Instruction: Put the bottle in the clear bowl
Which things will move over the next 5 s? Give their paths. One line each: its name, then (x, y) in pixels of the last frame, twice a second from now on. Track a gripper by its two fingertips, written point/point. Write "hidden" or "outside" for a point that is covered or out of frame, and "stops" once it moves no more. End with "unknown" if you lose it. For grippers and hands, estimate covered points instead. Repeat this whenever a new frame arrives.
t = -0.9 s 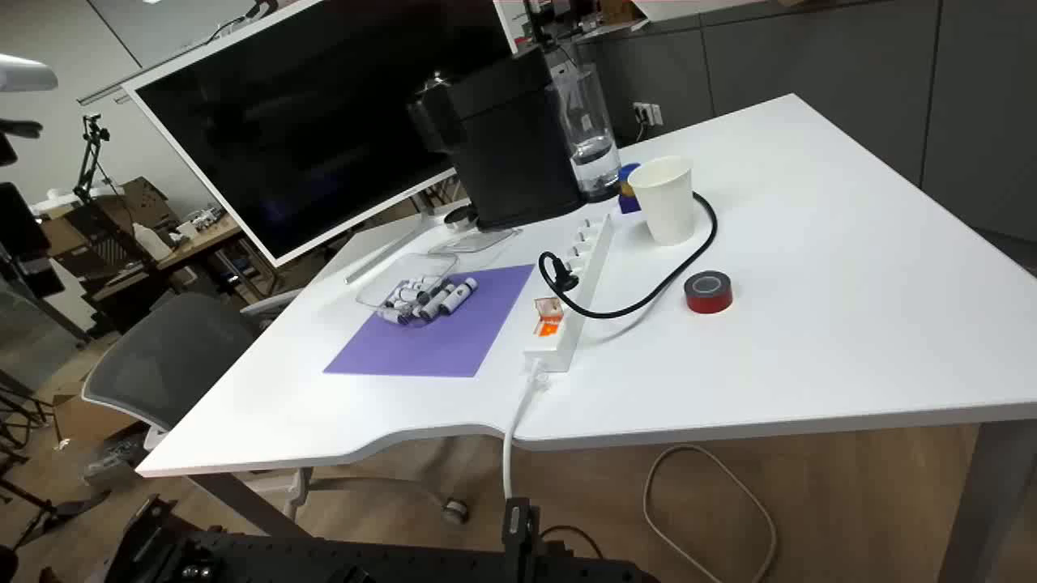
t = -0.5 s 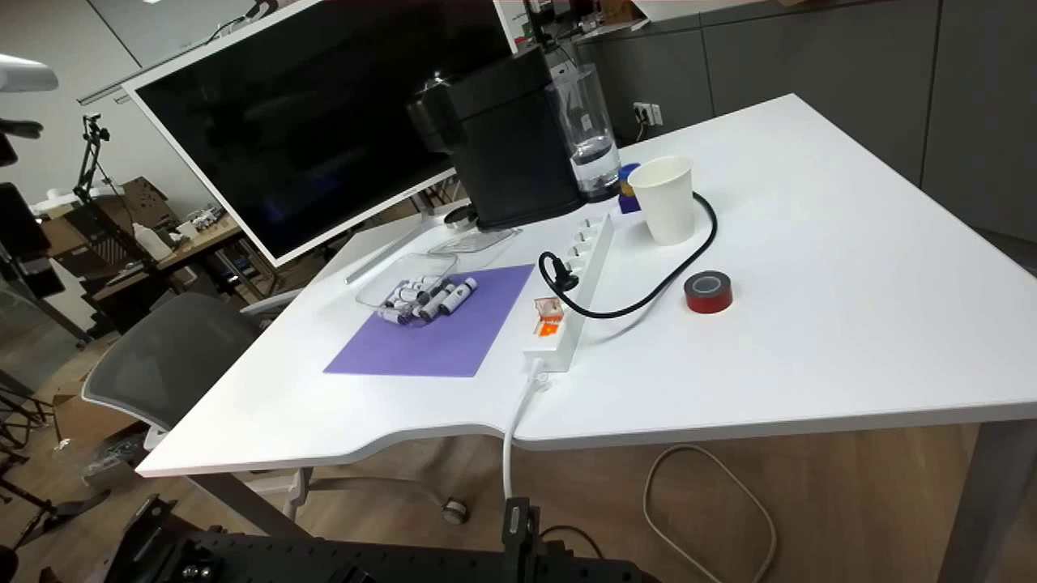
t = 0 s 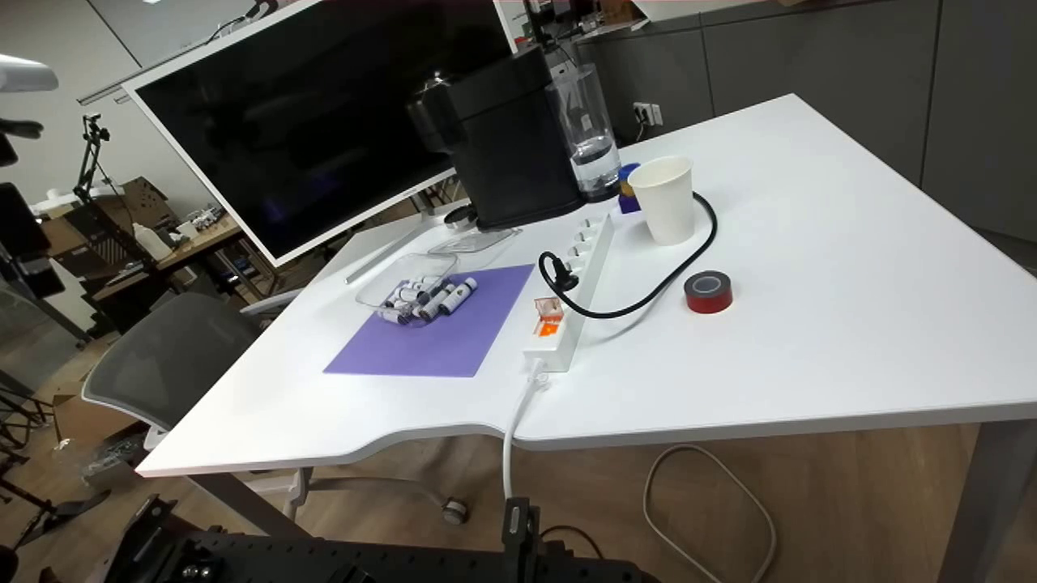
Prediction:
gripper: (52, 290)/(21, 275) (164, 244)/(139, 232) (288, 217)/(257, 222) (353, 190)/(318, 205) (418, 193)/(381, 202) (478, 229)/(436, 234) (481, 264)/(439, 265) (490, 273)/(448, 271) (497, 299)/(458, 291) (491, 299)/(451, 291) (490, 298)/(450, 291)

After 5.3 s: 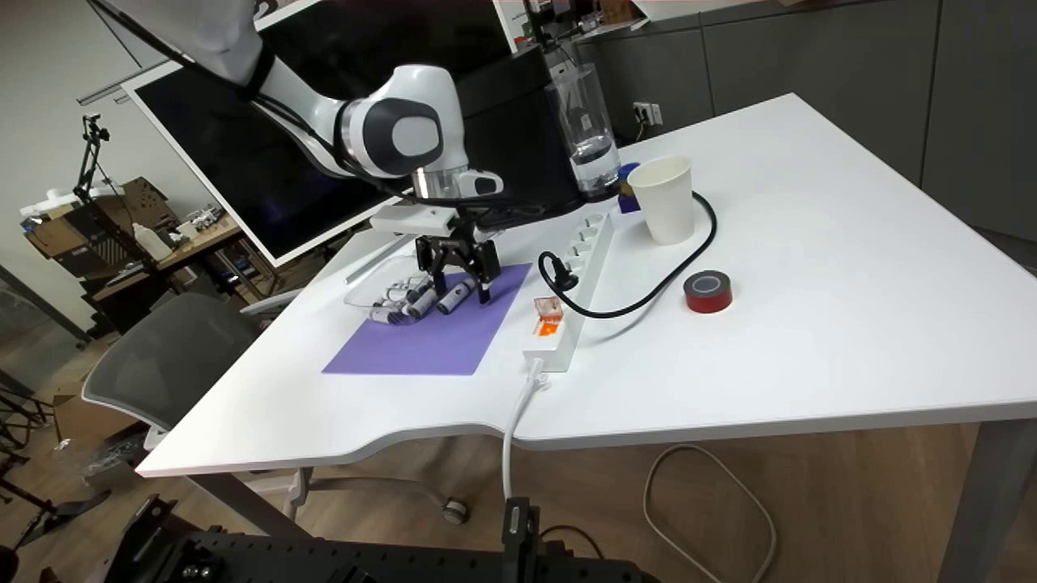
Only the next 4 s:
small white bottle with dark cap: (455, 296) (452, 296) (449, 295) (451, 294) (446, 277) (415, 253) (393, 250) (400, 259) (410, 268)
gripper: (486, 301)/(446, 295) (473, 300)/(440, 295) (456, 296)/(443, 295) (457, 297)/(447, 296) (453, 281)/(443, 282) (420, 244)/(409, 248) (396, 247)/(385, 251) (405, 255)/(395, 259) (418, 264)/(407, 267)

